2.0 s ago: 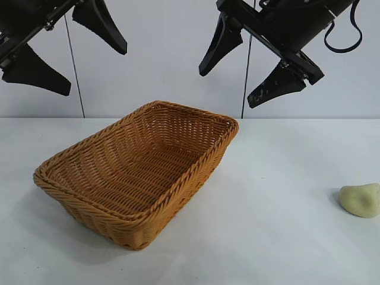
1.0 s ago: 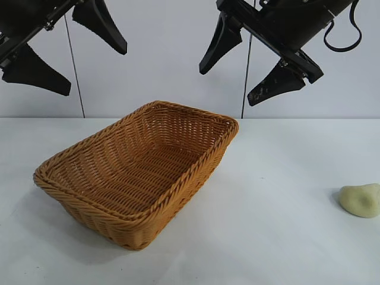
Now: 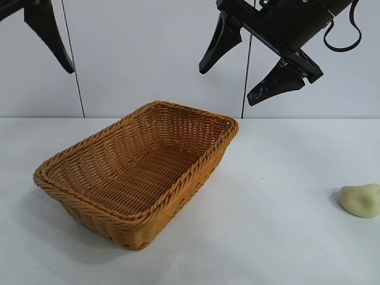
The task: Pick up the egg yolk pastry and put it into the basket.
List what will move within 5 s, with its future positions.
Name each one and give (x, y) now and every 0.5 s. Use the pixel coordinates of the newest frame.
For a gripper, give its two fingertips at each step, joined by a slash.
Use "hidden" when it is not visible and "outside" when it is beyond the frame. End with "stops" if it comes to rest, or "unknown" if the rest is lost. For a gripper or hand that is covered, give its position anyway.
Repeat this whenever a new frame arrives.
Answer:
brown wicker basket: (138, 172) (138, 172) (138, 172) (138, 172) (140, 171) (149, 155) (171, 144) (177, 173) (185, 177) stops
left gripper: (0, 112)/(72, 72) (7, 176)/(80, 117) (44, 224)/(104, 165) (52, 241)/(108, 184) (75, 221)/(85, 197) (62, 181)/(72, 169) (71, 143)/(89, 145) (75, 158)/(96, 166) (85, 165)/(105, 173) (80, 169)/(126, 155) (44, 106)/(102, 97)

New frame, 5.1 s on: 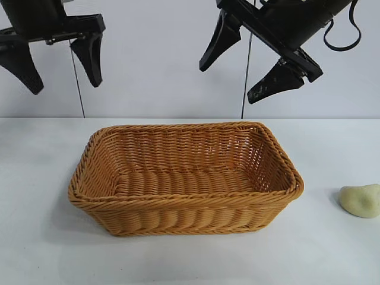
left gripper: (37, 93)/(96, 86) (5, 83)/(54, 81) (0, 80)/(20, 78) outside outside outside outside outside outside outside outside
right gripper: (202, 71)/(250, 102) (202, 71)/(250, 102) (202, 71)/(250, 102) (202, 71)/(250, 102) (202, 71)/(250, 102) (202, 71)/(251, 101) (227, 76)/(279, 97) (297, 98)/(351, 104) (333, 148)/(379, 153) (329, 181)/(379, 186) (330, 195)/(377, 197)

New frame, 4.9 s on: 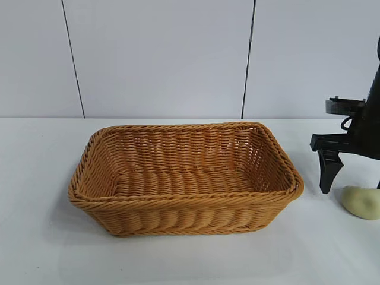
pale yellow egg yolk pastry: (363, 202) (363, 202) (365, 146) (312, 89) (207, 115) (192, 160) (184, 183) stops
right gripper: (325, 192)/(379, 197) (346, 203)/(370, 196) (354, 147)/(374, 137) (300, 90)/(322, 81) (195, 115)/(218, 106) (170, 157)/(213, 149) (154, 155)/(213, 148) (169, 97)/(228, 94) (262, 80)/(318, 82) (317, 84)/(375, 89) (315, 106)/(376, 108)

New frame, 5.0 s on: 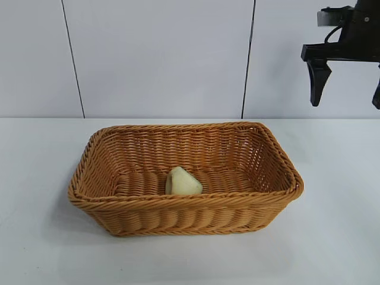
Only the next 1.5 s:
right gripper: (315, 106)/(376, 108) (378, 120)/(379, 123) outside outside

